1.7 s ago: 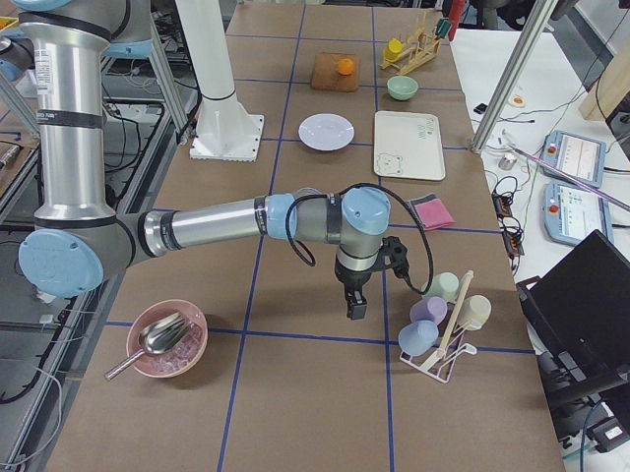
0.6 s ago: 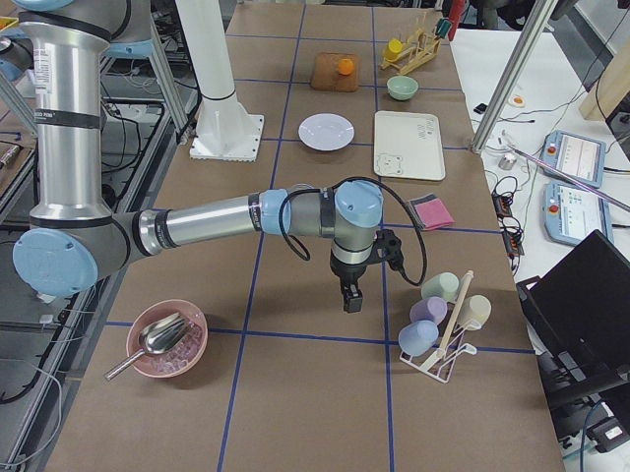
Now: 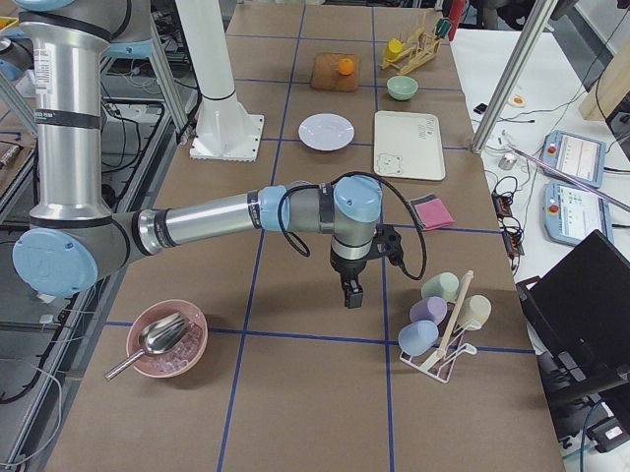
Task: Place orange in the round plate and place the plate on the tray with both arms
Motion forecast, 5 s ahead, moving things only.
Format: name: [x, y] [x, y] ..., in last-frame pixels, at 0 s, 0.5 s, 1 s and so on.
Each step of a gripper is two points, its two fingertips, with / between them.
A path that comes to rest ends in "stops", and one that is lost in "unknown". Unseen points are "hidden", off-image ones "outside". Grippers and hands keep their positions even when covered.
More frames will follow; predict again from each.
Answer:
orange: [345, 66] [345, 66] [345, 66] [345, 66] [345, 66] [345, 66] [345, 68] [345, 70] [340, 82] [334, 100] [327, 117]
left gripper: outside outside outside [345, 61]/[346, 55] [344, 63]/[344, 57] [342, 66]/[342, 60] [342, 70]/[342, 64] [341, 75]/[342, 67] [336, 88]/[337, 80] [330, 107]/[331, 98] [323, 125]/[324, 115]
right gripper: [353, 307]/[353, 299] [354, 306]/[354, 298] [354, 304]/[354, 296] [354, 303]/[354, 295] [355, 303]/[355, 296] [355, 304]/[355, 296] [354, 305]/[354, 297] [354, 306]/[354, 298] [352, 290]/[353, 282] [351, 263]/[352, 256] [349, 236]/[351, 230]

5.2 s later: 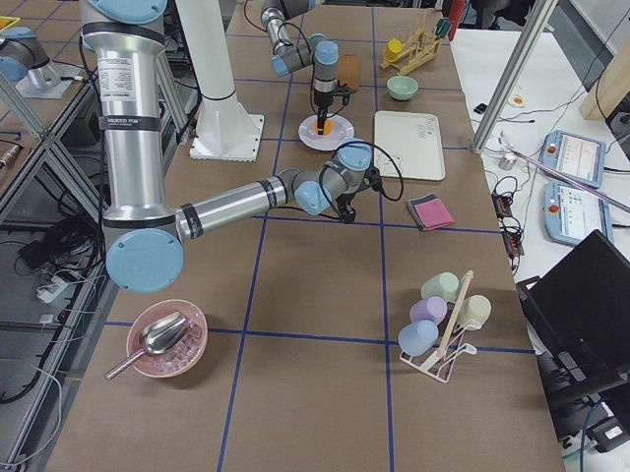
orange: [324, 126] [326, 129] hidden hidden [327, 130] [327, 130] [327, 130] [328, 129] [344, 124] [363, 118] [387, 120]
round white plate: [326, 132] [326, 132] [326, 132] [326, 132] [326, 132] [326, 132] [326, 132] [328, 131] [343, 126] [360, 120] [382, 122]
left gripper: [320, 134]/[321, 124] [323, 136]/[324, 126] [332, 126]/[332, 117] [343, 111]/[343, 103] [358, 83]/[358, 76] [360, 74]/[360, 67] [361, 68]/[361, 61] [361, 67]/[361, 61] [363, 57]/[363, 52] [364, 47]/[364, 42] [363, 37]/[363, 33]
right gripper: [348, 223]/[350, 217] [343, 199]/[346, 194] [337, 184]/[340, 179] [329, 171]/[333, 166] [317, 160]/[321, 155] [311, 154]/[314, 148] [310, 149]/[311, 142] [317, 144]/[318, 139] [333, 137]/[333, 132] [349, 130]/[349, 125] [371, 131]/[371, 126]

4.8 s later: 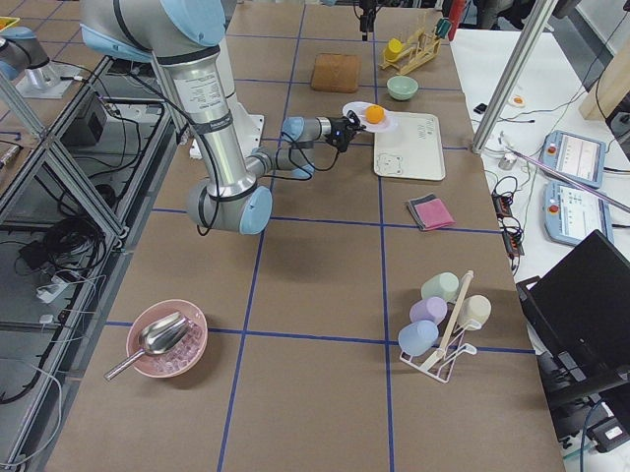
orange: [374, 114] [411, 131] [415, 134] stops
round white plate: [370, 117] [404, 132] [409, 135] stops
left gripper: [365, 40]/[365, 35] [359, 33]/[359, 28] [358, 31]/[358, 27] [358, 31]/[358, 27] [356, 27]/[356, 22] [355, 20]/[355, 15] outside outside outside outside outside
right gripper: [359, 126]/[359, 121] [391, 139]/[391, 135] [384, 142]/[385, 134] [371, 145]/[373, 132] [372, 171]/[374, 159] [382, 214]/[384, 206] [393, 255]/[396, 249] [399, 277]/[404, 271] stops

